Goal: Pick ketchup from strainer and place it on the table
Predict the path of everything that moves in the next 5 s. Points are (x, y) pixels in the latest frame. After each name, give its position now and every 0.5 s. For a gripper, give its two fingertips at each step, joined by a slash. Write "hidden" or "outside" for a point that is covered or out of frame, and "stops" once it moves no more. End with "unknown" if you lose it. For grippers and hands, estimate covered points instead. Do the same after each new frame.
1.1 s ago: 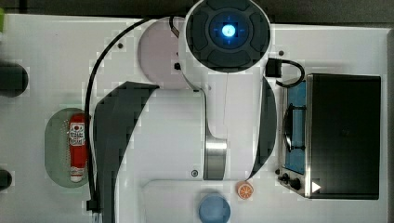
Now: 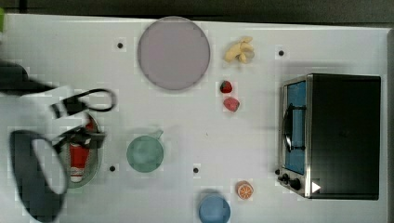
red ketchup bottle: (78, 147) (78, 147) (78, 147) (78, 147) (78, 147) (77, 146) (69, 138) (78, 121) (141, 106) (214, 110) hidden
gripper: (95, 136)/(58, 123) (63, 159)/(28, 157) (70, 148)/(39, 150) (84, 151)/(55, 152) (89, 152)/(63, 151) (87, 147)/(69, 147) (79, 144)/(61, 142) (78, 125)/(54, 120) (137, 111)/(118, 100) (217, 119)/(204, 103) (223, 140)/(209, 122)

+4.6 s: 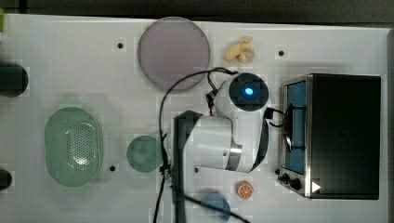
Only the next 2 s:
gripper: (227, 126)/(215, 109) (220, 144)/(204, 124) (214, 136)/(195, 114) (224, 96)/(196, 64) (219, 107)/(188, 74)

